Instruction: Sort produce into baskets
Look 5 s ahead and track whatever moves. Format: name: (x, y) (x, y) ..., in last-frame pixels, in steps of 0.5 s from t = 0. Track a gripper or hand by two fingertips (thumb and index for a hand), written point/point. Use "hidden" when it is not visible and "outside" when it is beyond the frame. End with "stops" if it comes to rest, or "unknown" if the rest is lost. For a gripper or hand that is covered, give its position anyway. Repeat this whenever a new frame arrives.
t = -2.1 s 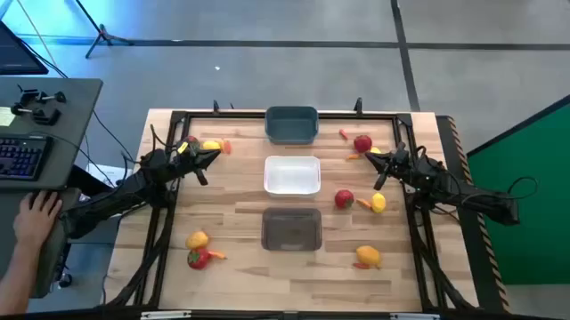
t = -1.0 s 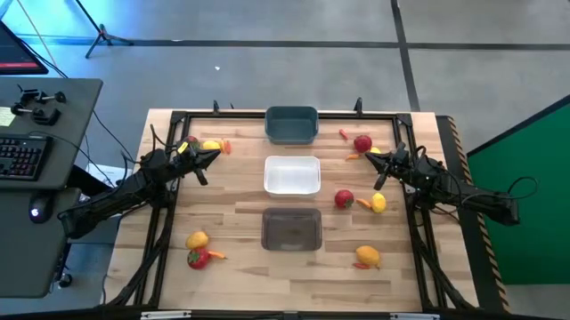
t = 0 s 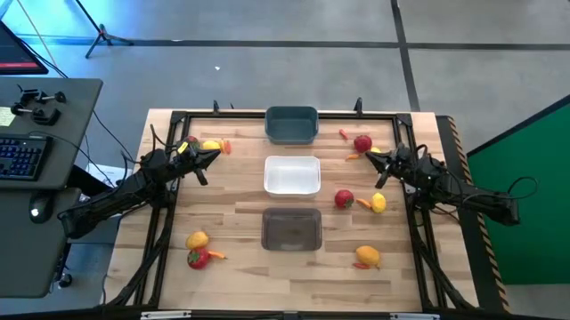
dark red apple: (362, 143) (362, 143) (362, 143) (362, 143) (363, 143) (365, 143) (367, 143) (368, 143) (364, 142) (345, 130) (318, 118)
robot's right gripper: (366, 152)/(366, 152) (369, 141)/(371, 140) (354, 141)/(367, 137) (355, 139)/(370, 132) (356, 146)/(369, 137) (358, 142)/(371, 134) (360, 146)/(376, 139) (361, 147)/(374, 141) (359, 145)/(369, 140) (342, 130)/(352, 125) (301, 111)/(313, 110)

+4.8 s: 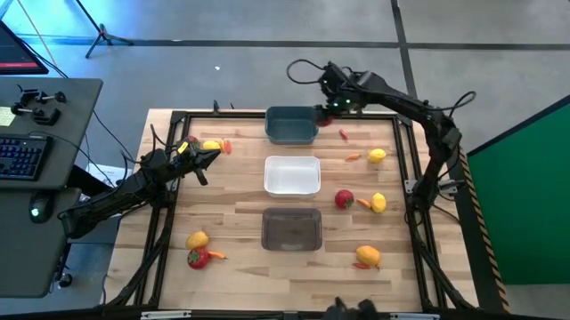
dark red apple: (323, 118) (309, 119) (301, 119) hidden hidden hidden (308, 132) (309, 132) (308, 130) hidden hidden
robot's right gripper: (316, 118)/(327, 115) (295, 114)/(307, 114) (298, 116)/(309, 113) (294, 117)/(306, 113) (292, 121)/(304, 119) (299, 126)/(311, 125) (303, 131)/(315, 128) (301, 133)/(317, 128) (301, 130)/(317, 123) (306, 160)/(313, 152) (329, 196)/(333, 192)

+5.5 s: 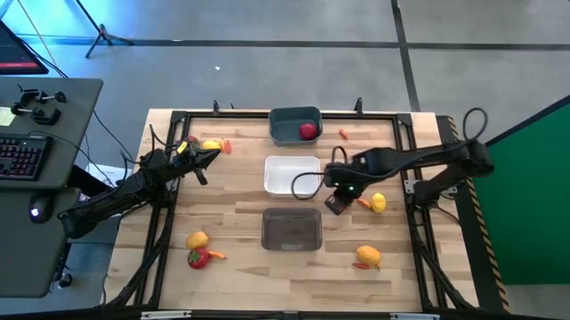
red tomato: hidden (344, 199) (344, 199) (345, 200) (345, 200) (333, 179) (312, 145) (307, 119) (308, 113) (310, 117) (307, 120)
hand on the right: outside outside outside outside outside outside outside (341, 311)/(343, 292) (343, 305)/(342, 284) (344, 302)/(346, 276) (342, 306)/(346, 285)
robot's right gripper: (340, 201)/(342, 199) (349, 203)/(354, 189) (350, 196)/(348, 179) (347, 203)/(341, 188) (349, 207)/(343, 193) (349, 206)/(345, 197) (311, 154)/(313, 144) (306, 121)/(310, 112) (309, 118)/(312, 109) (308, 122)/(313, 108) (310, 125)/(314, 112)

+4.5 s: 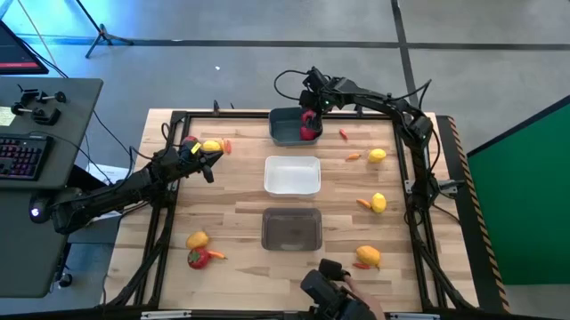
robot's left gripper: (223, 153)/(223, 153) (223, 153)/(223, 153) (224, 152)/(224, 152) (227, 146)/(227, 146) (230, 140)/(230, 140) (210, 143)/(211, 144) (189, 142)/(194, 151) (185, 133)/(192, 146) (185, 136)/(194, 147) (188, 140)/(195, 148) (189, 140)/(194, 146)
robot's right gripper: (308, 122)/(313, 108) (310, 125)/(314, 112) (295, 111)/(296, 111) (274, 116)/(274, 116) (289, 122)/(289, 122) (313, 110)/(313, 110) (314, 114)/(314, 114) stops

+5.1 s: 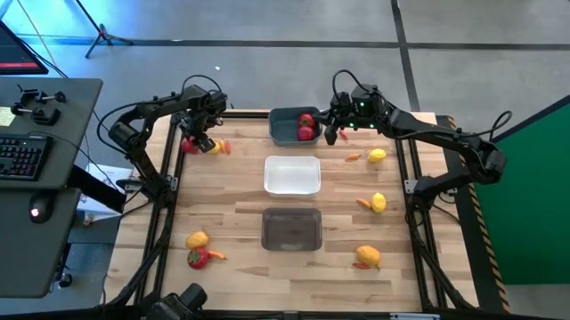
red tomato: (191, 145) (191, 145) (191, 144) (191, 143) (191, 142) (191, 142) (191, 142) (191, 142) (191, 142) (197, 139) (210, 132)

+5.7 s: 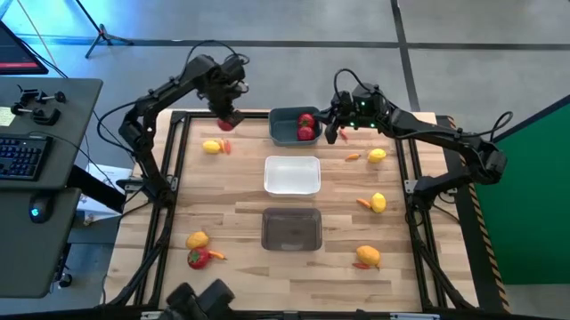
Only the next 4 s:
red tomato: (226, 122) (263, 120) (280, 120) (282, 123) (284, 124) stops
robot's left gripper: (226, 119)/(226, 119) (262, 118)/(262, 118) (278, 118)/(278, 119) (282, 119)/(282, 119) (281, 115)/(282, 116) (277, 107)/(281, 111) (290, 87)/(291, 87) (309, 85)/(309, 85) (310, 95)/(310, 95)

